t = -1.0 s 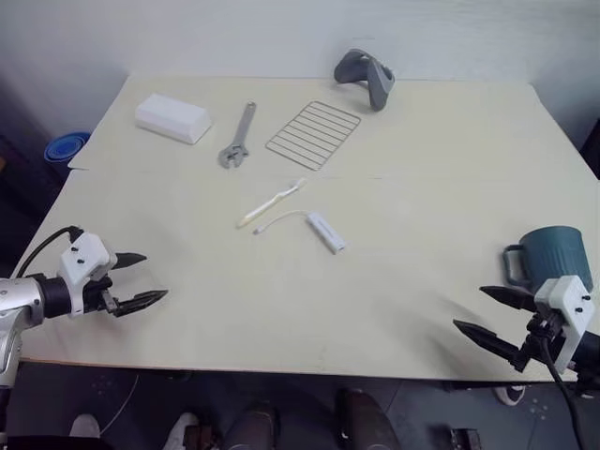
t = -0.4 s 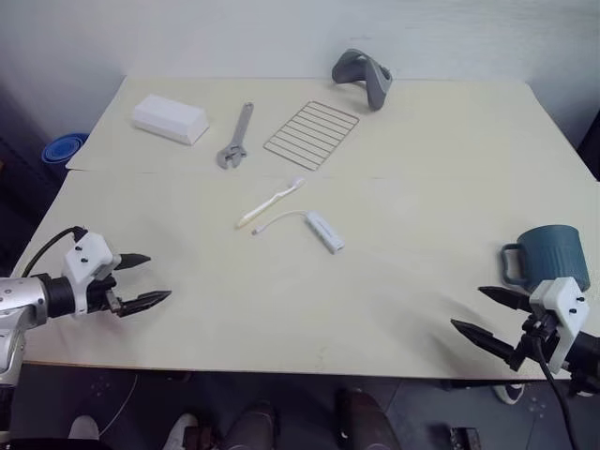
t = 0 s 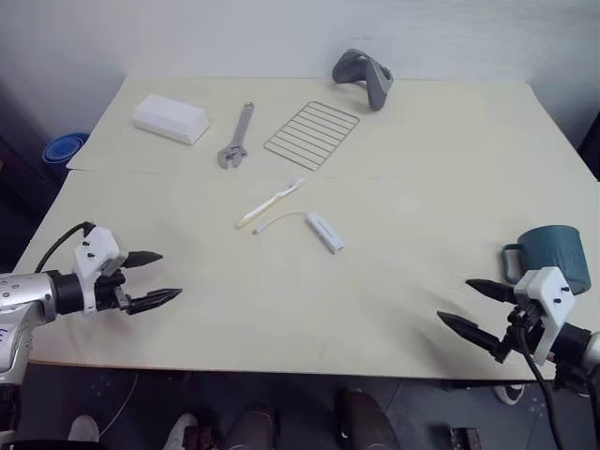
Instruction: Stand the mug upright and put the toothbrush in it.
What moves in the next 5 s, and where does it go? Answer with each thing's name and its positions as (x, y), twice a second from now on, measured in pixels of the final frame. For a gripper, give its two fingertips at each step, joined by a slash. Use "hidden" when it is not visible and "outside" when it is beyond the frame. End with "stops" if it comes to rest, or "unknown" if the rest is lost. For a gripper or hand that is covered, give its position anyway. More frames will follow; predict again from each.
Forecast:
white USB adapter with cable: (318, 229) (314, 229) (313, 229) (387, 189) (483, 140) (589, 125) hidden (581, 278) (588, 288) (582, 278) (582, 277)
teal mug: (549, 259) (544, 256) (544, 256) (543, 255) (546, 257) (551, 259) (539, 250) (545, 254) (554, 258) (554, 253) (553, 249)
left gripper: (163, 256)/(183, 290) (221, 223)/(235, 266) (188, 211)/(202, 253) (229, 214)/(239, 258) (274, 216)/(279, 263) (314, 221)/(314, 271) (313, 220)/(313, 270) (307, 215)/(309, 264) (304, 211)/(307, 259) (312, 210)/(316, 261) (313, 210)/(318, 262)
right gripper: (465, 281)/(436, 312) (377, 233)/(348, 266) (330, 234)/(302, 249) (407, 200)/(382, 210) (505, 159)/(482, 163) outside outside outside (529, 258)/(498, 263) (524, 249)/(501, 255) (521, 245)/(514, 249)

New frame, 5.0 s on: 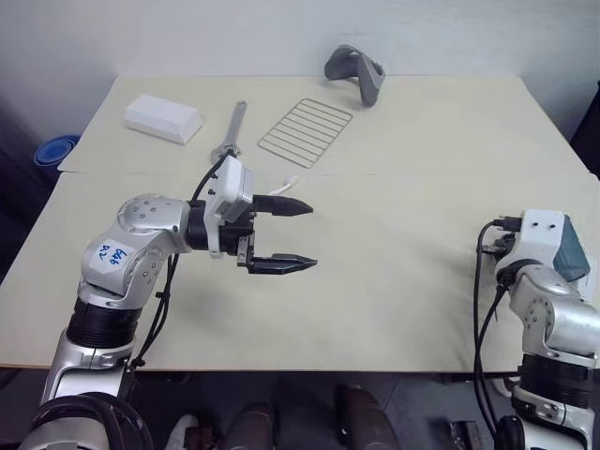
white USB adapter with cable: (582, 277) (562, 262) (570, 268) (565, 265) (567, 266) (581, 275) (591, 286) (591, 287) (593, 290) stops
teal mug: (553, 249) (398, 174) (292, 204) (329, 206) (339, 204) (352, 205) (364, 208) stops
white toothbrush: (266, 200) (250, 203) (257, 202) (254, 202) (255, 202) (268, 201) (280, 201) (278, 199) (281, 197) (319, 138) (388, 83)
left gripper: (313, 210)/(318, 262) (268, 193)/(282, 238) (208, 214)/(231, 255) (212, 204)/(233, 246) (215, 218)/(234, 259) (128, 245)/(157, 271) (179, 206)/(205, 229) (259, 182)/(278, 200) (269, 197)/(280, 207) (312, 152)/(316, 155) (377, 109)/(383, 111)
right gripper: (521, 245)/(514, 249) (377, 178)/(370, 183) (272, 201)/(263, 208) (309, 219)/(282, 228) (336, 237)/(308, 260) (419, 246)/(392, 278) (442, 233)/(410, 269) (453, 233)/(415, 274) (458, 231)/(417, 275) (461, 228)/(420, 273) (474, 221)/(430, 262)

